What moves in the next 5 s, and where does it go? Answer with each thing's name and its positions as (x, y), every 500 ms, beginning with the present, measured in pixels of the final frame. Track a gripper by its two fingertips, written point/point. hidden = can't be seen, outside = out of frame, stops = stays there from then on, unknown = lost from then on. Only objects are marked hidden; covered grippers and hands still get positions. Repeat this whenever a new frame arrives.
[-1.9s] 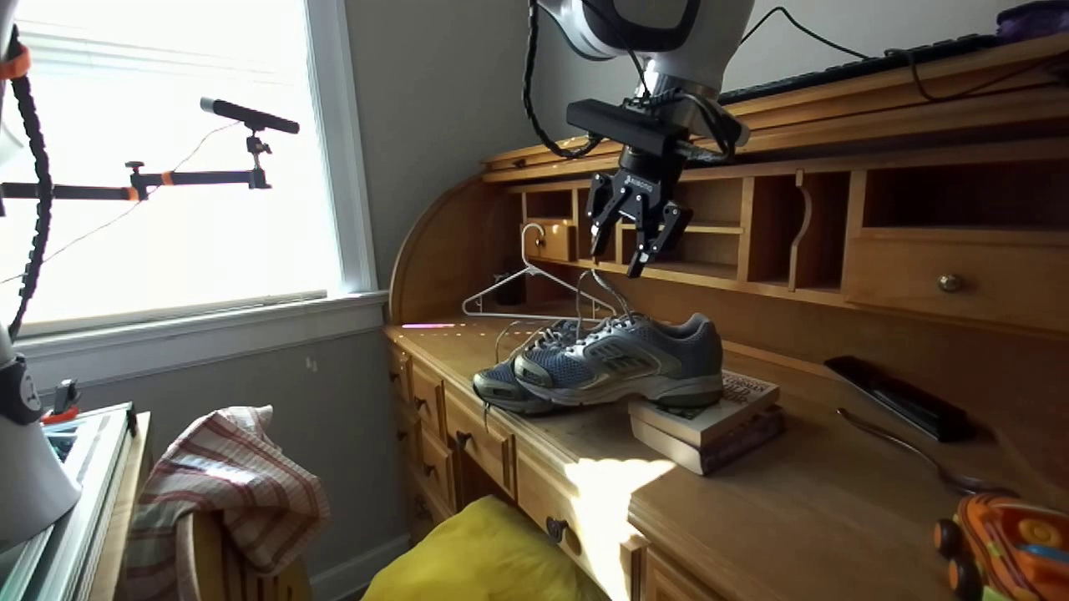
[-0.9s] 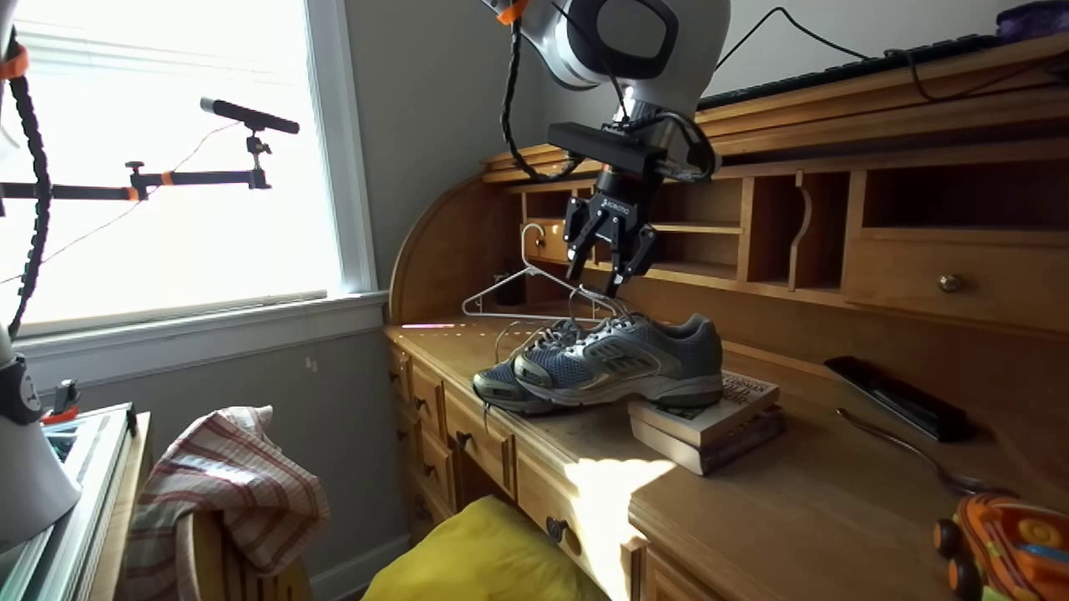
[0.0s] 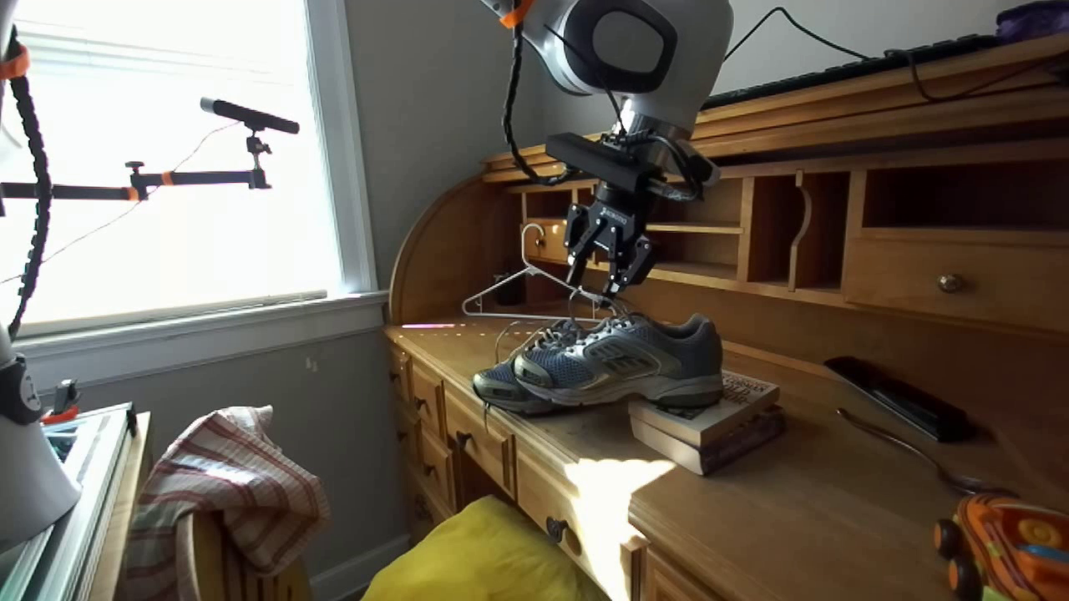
gripper: (604, 307)/(574, 287) (585, 306)/(563, 284) (587, 295)/(568, 271) (599, 273)/(581, 247) (615, 254)/(595, 227) (626, 235)/(605, 206) (614, 249)/(594, 220) (611, 279)/(595, 246) (617, 298)/(605, 266) (615, 309)/(608, 282) (626, 309)/(620, 283)

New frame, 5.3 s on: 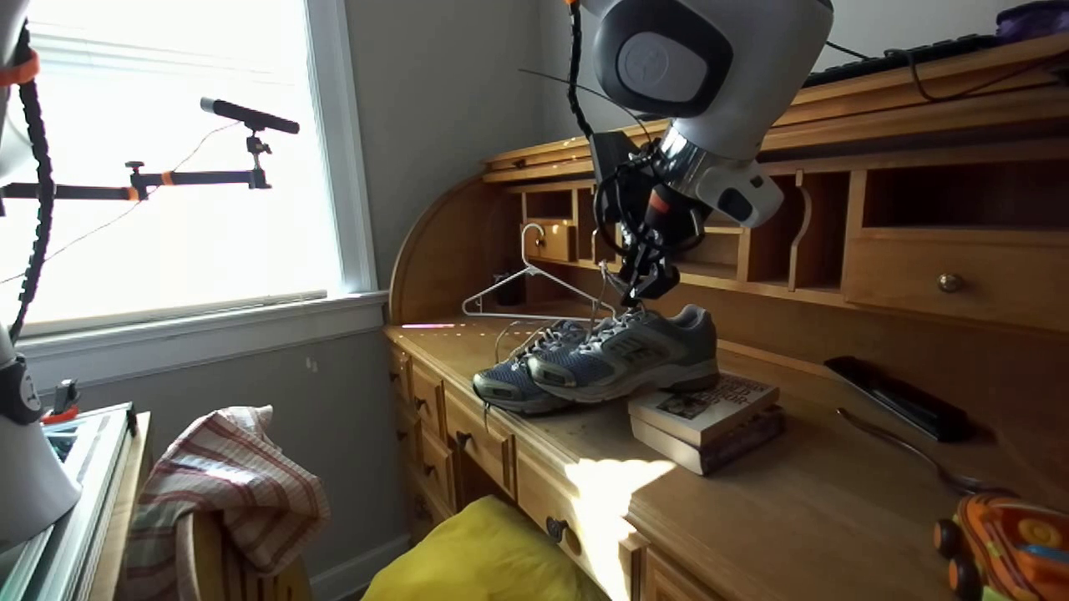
gray and blue sneaker: (630, 356) (633, 354) (651, 357) (668, 364) (685, 371) (682, 360) (688, 377) stops
gripper: (627, 308)/(622, 286) (626, 291)/(626, 290) (643, 278)/(643, 276) (665, 270)/(664, 269) (677, 274)/(676, 271) (677, 264)/(676, 261) (694, 270)/(684, 238) (696, 266)/(687, 233) (688, 276)/(679, 240) (697, 269)/(685, 235) (708, 243)/(696, 217)

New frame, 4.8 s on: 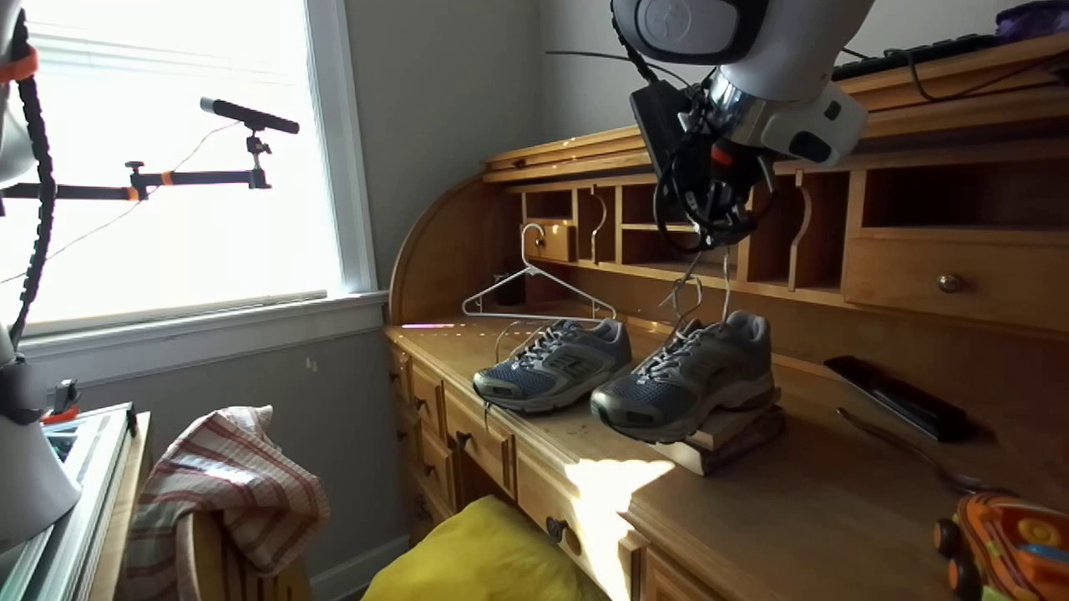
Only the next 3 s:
gripper: (703, 252)/(693, 225) (718, 229)/(706, 205) (741, 222)/(729, 193) (738, 225)/(726, 195) (697, 252)/(686, 220) (692, 286)/(674, 250) (699, 268)/(663, 231)

